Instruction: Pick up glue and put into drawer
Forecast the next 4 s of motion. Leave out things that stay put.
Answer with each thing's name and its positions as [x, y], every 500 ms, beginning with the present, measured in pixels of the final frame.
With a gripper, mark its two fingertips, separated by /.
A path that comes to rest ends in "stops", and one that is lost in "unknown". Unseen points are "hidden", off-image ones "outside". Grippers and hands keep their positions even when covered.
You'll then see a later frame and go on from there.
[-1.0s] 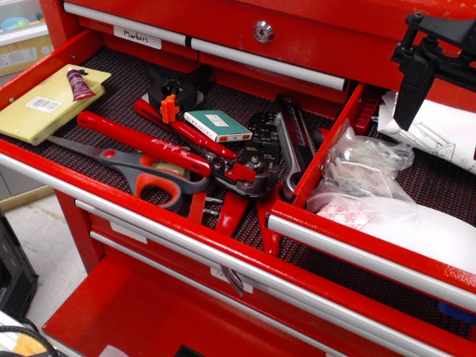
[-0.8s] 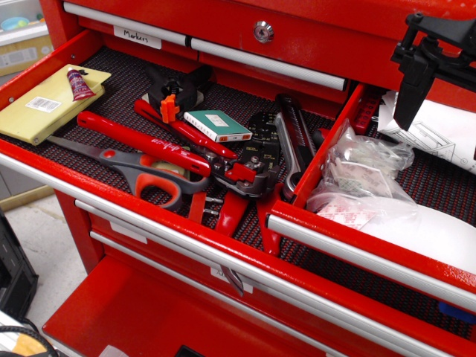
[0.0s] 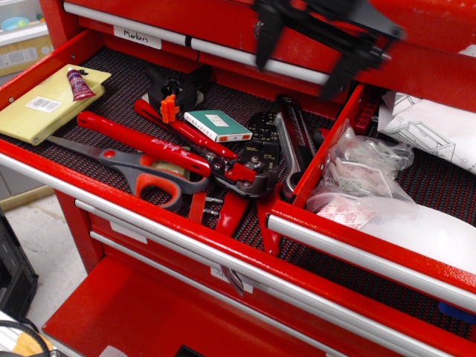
small maroon glue tube: [79, 85] [79, 85] [79, 85] [79, 85] [79, 85] [76, 86] [71, 88] [115, 44] [158, 1]
black robot gripper: [260, 70]/[324, 100] [171, 51]/[229, 82] [129, 45]/[185, 76] [94, 44]/[147, 68] [59, 70]/[106, 87] [56, 80]/[95, 94] [54, 91]/[86, 102] outside outside

